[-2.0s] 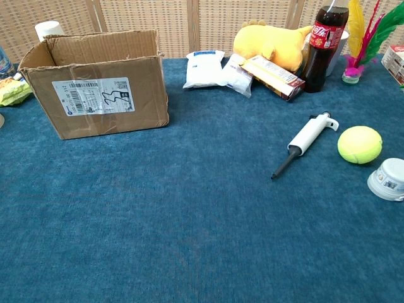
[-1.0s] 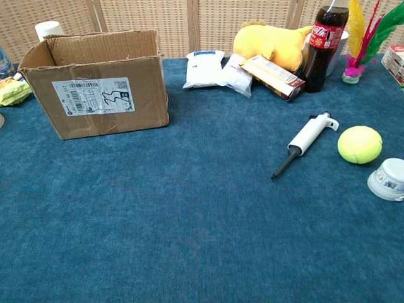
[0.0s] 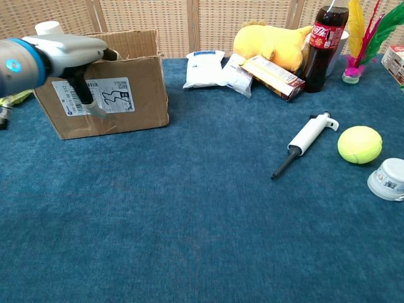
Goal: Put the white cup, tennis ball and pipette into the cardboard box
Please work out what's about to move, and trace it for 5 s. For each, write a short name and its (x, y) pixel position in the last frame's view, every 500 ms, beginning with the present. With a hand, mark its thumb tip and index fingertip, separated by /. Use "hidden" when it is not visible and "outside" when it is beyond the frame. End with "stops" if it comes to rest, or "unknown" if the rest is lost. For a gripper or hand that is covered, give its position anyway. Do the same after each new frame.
cardboard box: (98, 85) (103, 86) (128, 57) (174, 66) (204, 77) (212, 83) stops
left robot hand: (105, 116)/(122, 61) (118, 100)/(123, 71) (140, 76)/(145, 43) (186, 86)/(193, 52) (210, 102)/(221, 74) (219, 114)/(231, 84) (220, 78)/(236, 16) (136, 27)/(145, 0) outside outside outside

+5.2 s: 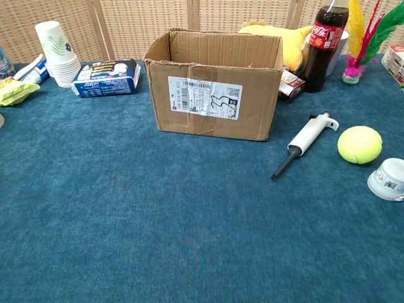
white cup: (389, 179) (389, 179) (389, 179) (389, 179) (389, 179) (389, 179) (389, 179) (389, 179) (389, 176) (377, 111) (357, 5)
yellow tennis ball: (360, 145) (360, 145) (356, 145) (345, 139) (338, 130) stops
right robot hand: outside (403, 199)/(391, 147) (397, 193)/(364, 139) (385, 177)/(343, 119) (389, 168)/(352, 106) (403, 183)/(376, 119) (403, 197)/(371, 139) (403, 200)/(374, 158) (403, 194)/(381, 161) (392, 126)/(372, 101) (372, 17)/(353, 0)

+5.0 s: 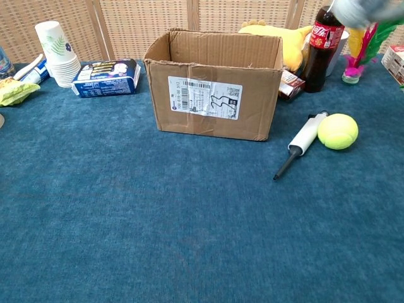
white cup: (357, 5) (242, 9) (215, 33) hidden hidden hidden hidden hidden hidden hidden hidden
yellow tennis ball: (338, 131) (338, 131) (338, 131) (338, 131) (338, 131) (338, 131) (338, 131) (339, 131) (357, 100) (381, 54) hidden
right robot hand: (372, 17)/(353, 0) (247, 25)/(232, 0) (232, 42)/(216, 5) (279, 37)/(268, 0) (376, 74)/(359, 15) (396, 124)/(365, 74) (361, 152)/(333, 100) (350, 151)/(334, 114) (367, 119)/(356, 83) (390, 75)/(382, 35) outside

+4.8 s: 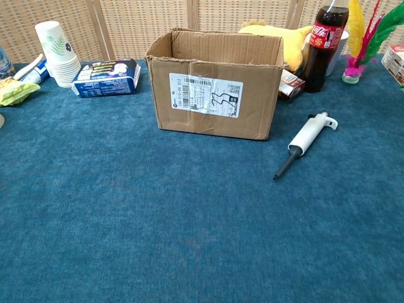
white and black pipette: (305, 139) (305, 139) (305, 139) (305, 139) (305, 139) (305, 139) (305, 139) (305, 139) (305, 139) (318, 136) (340, 133)
right robot hand: outside (229, 32)/(210, 0) (241, 27)/(226, 0) (321, 29)/(311, 0) (381, 72)/(366, 37) (367, 139)/(344, 106) (326, 169)/(297, 133) (295, 176)/(269, 137) (283, 187)/(261, 146) (312, 184)/(290, 147) (391, 165)/(367, 127)

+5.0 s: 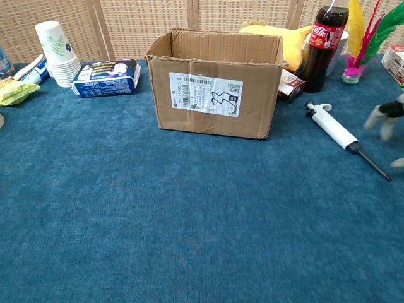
white and black pipette: (340, 133) (340, 133) (340, 133) (340, 133) (340, 134) (342, 137) (355, 132) (393, 81) hidden hidden (251, 33)
right robot hand: (391, 165)/(367, 127) (393, 141)/(374, 88) (338, 136)/(338, 84) (322, 141)/(330, 93) (319, 146)/(329, 99) (323, 149)/(332, 119) (342, 139)/(351, 122) (389, 94)/(395, 73) (394, 24)/(403, 13) outside (241, 47)/(248, 23)

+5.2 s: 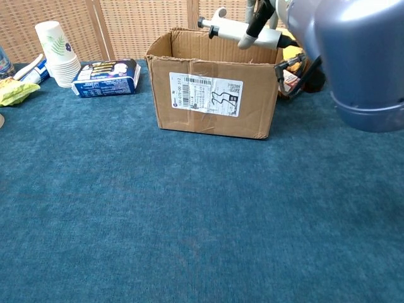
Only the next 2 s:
white and black pipette: (251, 33) (241, 35) (227, 67) hidden hidden
right robot hand: (241, 47)/(248, 23) (232, 48)/(237, 23) (212, 64)/(213, 32) outside outside

